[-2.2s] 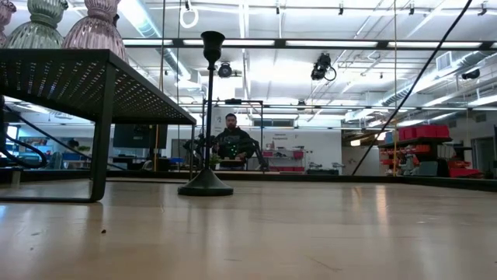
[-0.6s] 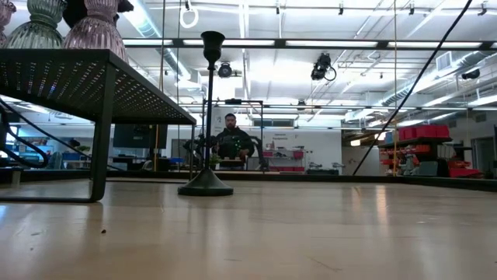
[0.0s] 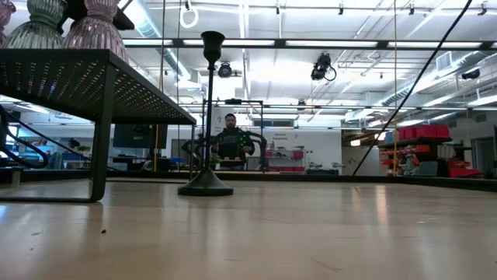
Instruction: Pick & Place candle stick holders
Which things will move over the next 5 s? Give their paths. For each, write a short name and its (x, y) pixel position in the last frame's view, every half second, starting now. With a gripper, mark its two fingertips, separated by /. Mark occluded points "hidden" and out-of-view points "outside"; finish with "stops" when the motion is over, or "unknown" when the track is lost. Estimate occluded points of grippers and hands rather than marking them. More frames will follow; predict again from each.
black metal candlestick holder: (113, 22) (116, 27) (116, 42) (128, 42) (140, 46) (150, 58) (152, 67) (156, 72) stops
robot's left gripper: (131, 30)/(131, 30) (131, 39)/(131, 39) (130, 54)/(130, 54) (141, 52)/(141, 52) (157, 50)/(157, 50) (160, 67)/(160, 67) (161, 76)/(161, 76) (168, 81)/(168, 81) (168, 82)/(168, 82) (166, 85)/(166, 85) (166, 86)/(168, 86)

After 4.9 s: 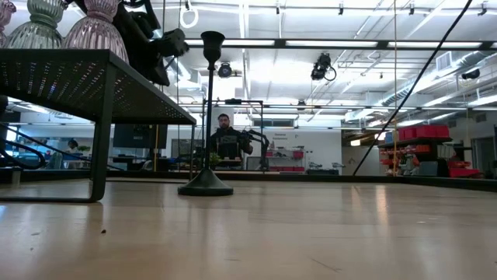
black metal candlestick holder: (158, 71) (156, 59) (156, 55) (157, 53) (159, 50) stops
robot's left gripper: (166, 85)/(167, 85) (168, 86)/(169, 86) (172, 87)/(175, 86) (172, 83)/(180, 80) (177, 71)/(187, 65) (175, 48)/(185, 43) (177, 27)/(186, 20) outside outside outside outside
robot's right gripper: outside outside outside outside outside outside outside outside outside outside/(195, 23) outside/(220, 19)

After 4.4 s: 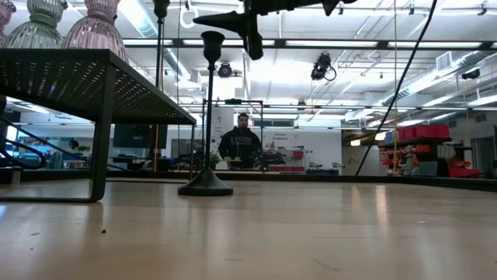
black metal candlestick holder: (208, 114) (208, 114) (208, 114) (208, 114) (208, 114) (208, 114) (209, 81) (210, 54) (210, 38) (210, 22) (202, 33)
robot's right gripper: outside/(194, 21) outside/(214, 16) (225, 2)/(236, 32) (211, 46)/(226, 67) (197, 71)/(211, 85) (203, 78)/(205, 79) (201, 70)/(202, 71) outside/(229, 1) outside outside outside

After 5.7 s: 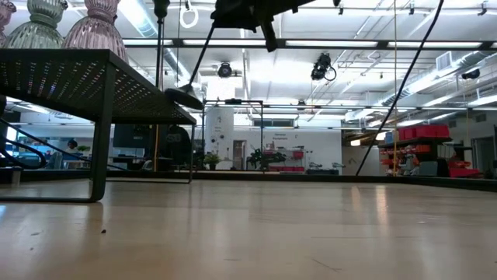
black metal candlestick holder: (159, 48) (154, 48) (129, 48) stops
black metal candlestick holder: (203, 49) (195, 45) (165, 40) (176, 53) (176, 54) (177, 55) (179, 58) (180, 60) (177, 61) stops
robot's right gripper: (211, 20)/(211, 21) (203, 18)/(204, 19) (169, 16)/(170, 18) (180, 31)/(180, 32) (179, 31)/(180, 32) (176, 24)/(179, 28) (177, 28)/(180, 32) (180, 32)/(184, 36) (177, 26)/(186, 38) (196, 14)/(205, 29) outside/(295, 6)

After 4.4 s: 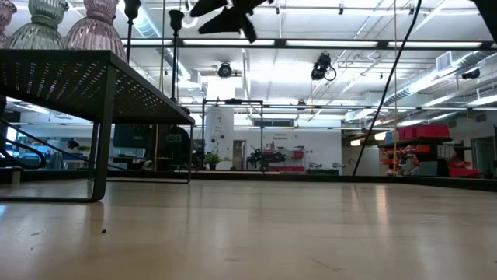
robot's right gripper: (187, 17)/(196, 32) outside/(272, 8) outside outside outside outside outside outside outside stops

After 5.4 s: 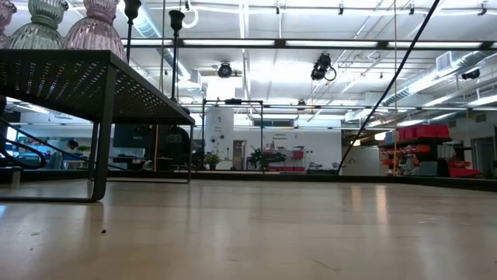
green plant in white pot: hidden hidden hidden hidden hidden hidden (346, 6) (270, 1) (234, 2) (206, 5) (179, 9)

